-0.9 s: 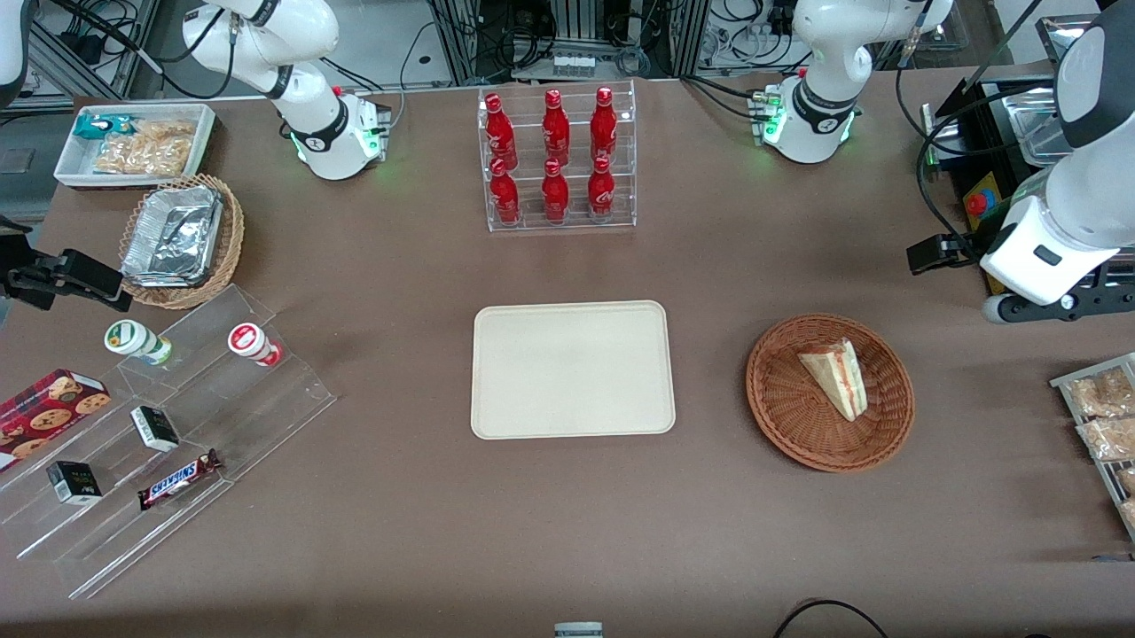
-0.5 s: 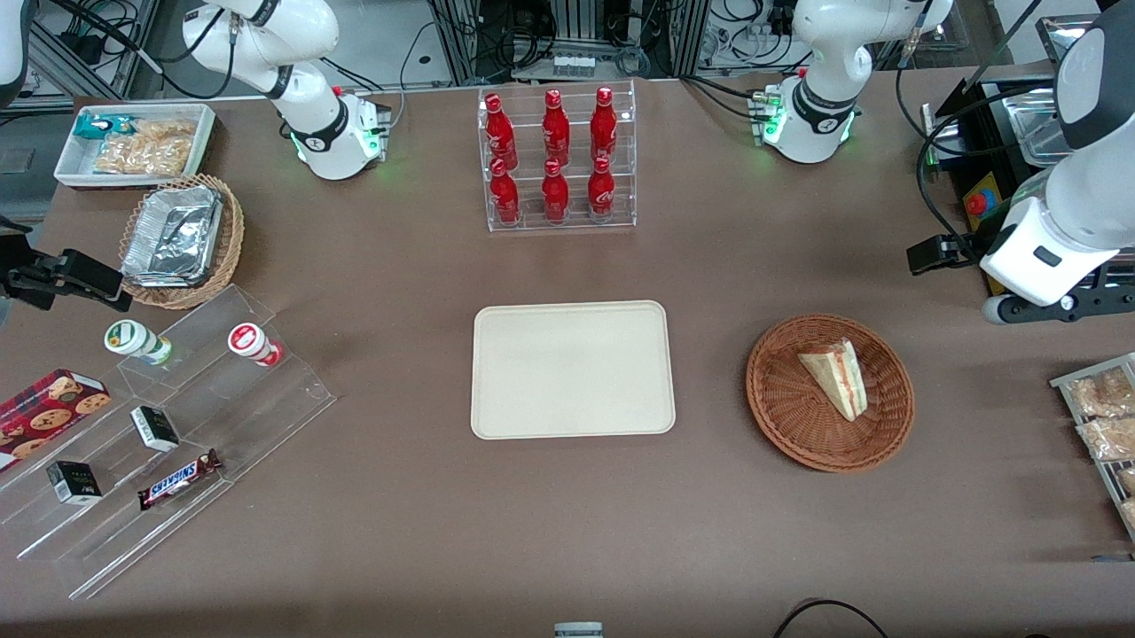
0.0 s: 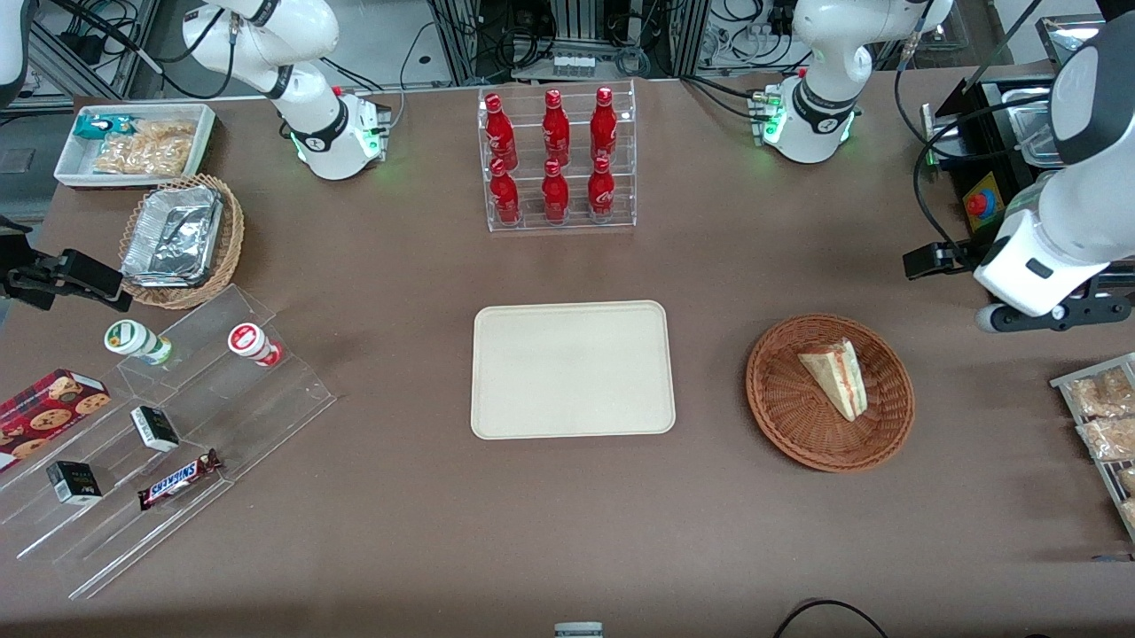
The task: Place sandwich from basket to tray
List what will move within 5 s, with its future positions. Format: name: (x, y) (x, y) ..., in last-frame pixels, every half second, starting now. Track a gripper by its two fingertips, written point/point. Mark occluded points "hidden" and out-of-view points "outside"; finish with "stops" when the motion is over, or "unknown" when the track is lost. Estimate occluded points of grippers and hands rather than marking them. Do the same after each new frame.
triangular sandwich: (837, 376) (837, 376) (837, 376) (837, 376) (837, 376) (837, 377) (758, 372) (654, 365) hidden hidden hidden
gripper: (912, 272)/(983, 264) (893, 311)/(955, 298) (840, 371)/(888, 348) (823, 378)/(866, 354) (817, 375)/(857, 351) (828, 368)/(842, 360) (767, 388)/(780, 381) (652, 346)/(660, 345) (578, 334)/(586, 333) (563, 347)/(596, 341) (596, 364)/(646, 350)

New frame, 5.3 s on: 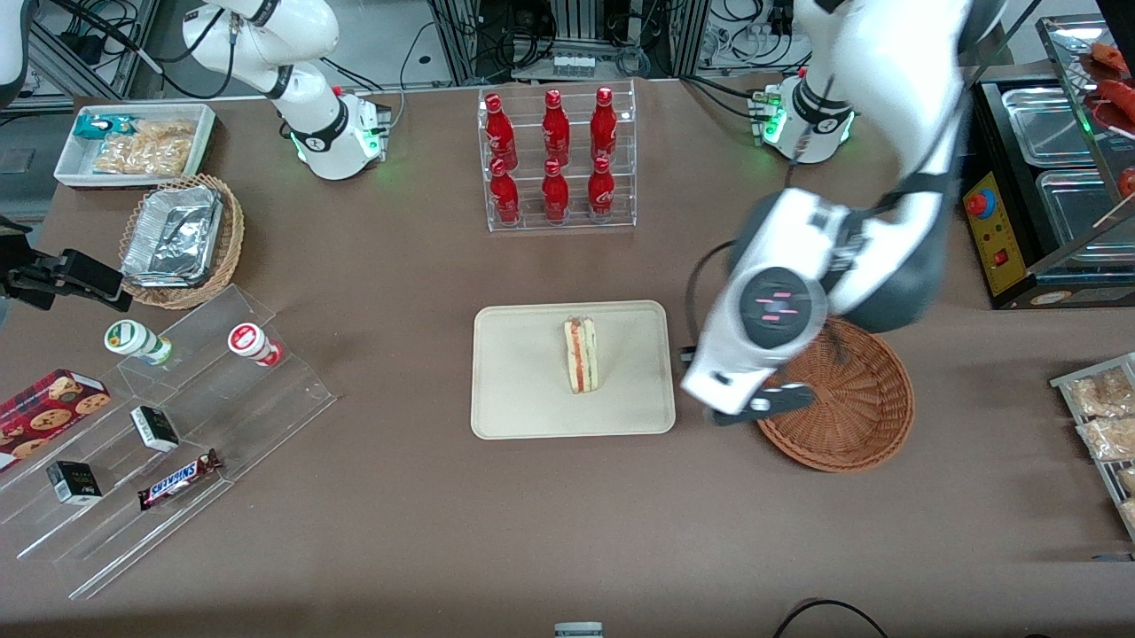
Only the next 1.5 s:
gripper: (700, 363)/(758, 348) (866, 303)/(932, 291) (905, 207)/(976, 193) (915, 186)/(989, 176)

